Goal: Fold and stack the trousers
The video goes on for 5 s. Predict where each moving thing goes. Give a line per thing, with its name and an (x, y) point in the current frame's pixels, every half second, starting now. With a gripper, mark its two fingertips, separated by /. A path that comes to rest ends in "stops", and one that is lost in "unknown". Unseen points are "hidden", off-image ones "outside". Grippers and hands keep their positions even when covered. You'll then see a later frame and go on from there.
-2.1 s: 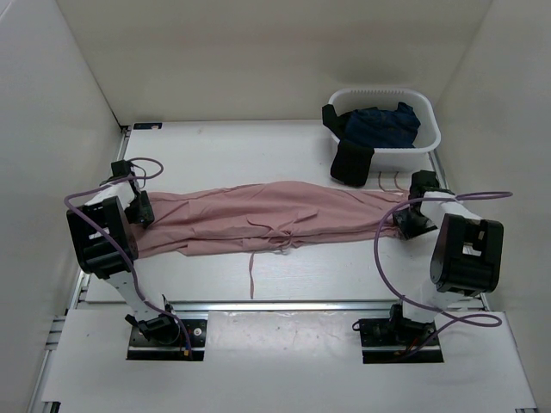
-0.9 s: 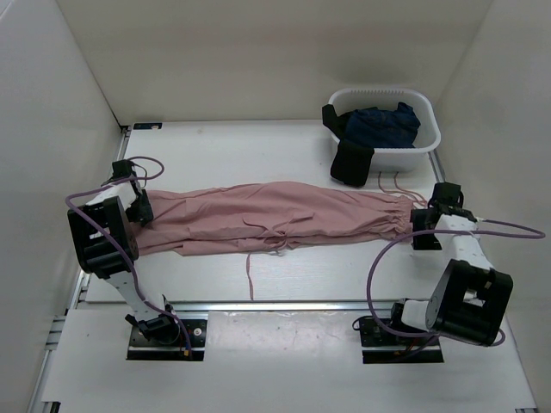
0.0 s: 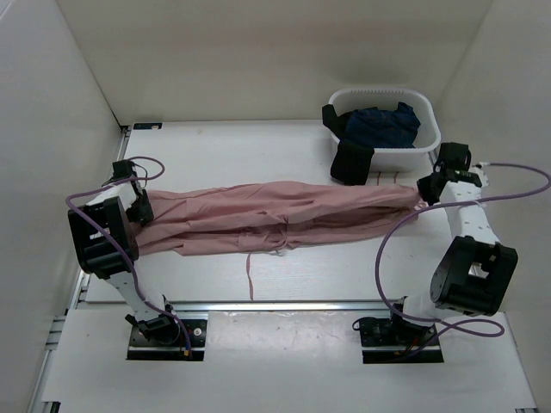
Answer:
pink trousers: (272, 217) (271, 217) (273, 215) (272, 214) (271, 213) (273, 213) (271, 213) (272, 217) (267, 221) (256, 225) (244, 226)
robot's left gripper: (117, 230)/(141, 225) (117, 230)/(141, 225) (117, 230)/(141, 225) (117, 230)/(141, 225) (116, 230)/(141, 225) (117, 230)/(142, 225) (117, 229)/(142, 225) (118, 229)/(143, 224) (144, 227)/(169, 227) (147, 232)/(172, 233) (147, 231)/(172, 233)
robot's right gripper: (424, 195)/(424, 195) (415, 214)/(415, 215) (413, 213)/(422, 231) (410, 206)/(419, 227) (409, 193)/(413, 210) (422, 199)/(429, 224) (402, 194)/(409, 217) (403, 210)/(403, 210) (452, 181)/(453, 182) (306, 196)/(307, 196) (245, 204)/(246, 204)

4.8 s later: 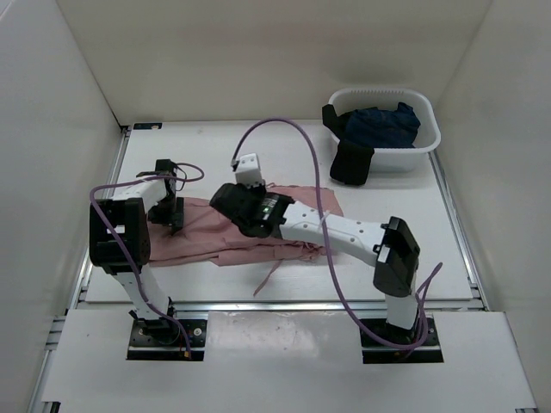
pink trousers: (246, 225) (241, 226) (244, 227) (244, 229) (243, 229) (243, 228) (271, 223) (325, 218) (326, 230) (316, 235) (318, 237)
robot's left gripper: (147, 231)/(172, 233) (147, 231)/(172, 233) (146, 232)/(172, 234) (147, 195)/(175, 196) (210, 213)/(234, 222) (209, 230)/(232, 241) (203, 226)/(227, 236) (176, 221)/(203, 225) (165, 224)/(193, 225) (174, 212)/(202, 214) (263, 218)/(284, 234)
robot's right gripper: (259, 198)/(260, 197) (223, 233)/(239, 223) (271, 184)/(272, 184) (302, 248)/(302, 248) (297, 214)/(326, 218) (313, 226)/(334, 231) (347, 224)/(348, 225) (358, 178)/(360, 178) (279, 224)/(287, 223) (276, 228)/(289, 226) (355, 249)/(355, 249)

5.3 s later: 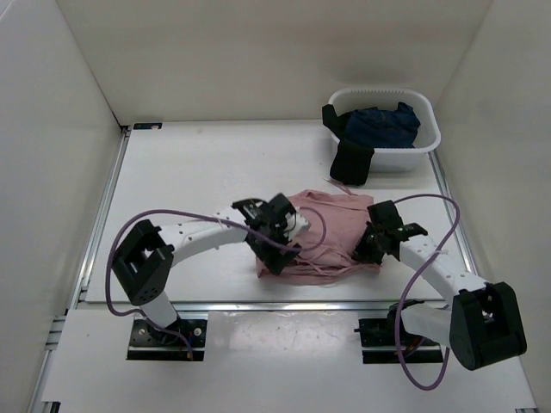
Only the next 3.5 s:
pink trousers: (319, 237) (318, 237) (318, 237) (303, 241) (267, 221) (262, 223) stops
robot's left gripper: (262, 254)/(279, 274) (244, 261)/(259, 285) (268, 207)/(288, 224) (250, 245)/(269, 262) (205, 226)/(229, 236) (198, 225)/(223, 236) (135, 167)/(169, 165) (103, 228)/(136, 219)
robot's right gripper: (353, 257)/(353, 257) (350, 231)/(372, 243) (363, 225)/(383, 241) (346, 229)/(358, 243) (301, 218)/(312, 229) (306, 204)/(328, 217) (390, 173)/(418, 190) (394, 197)/(424, 214)

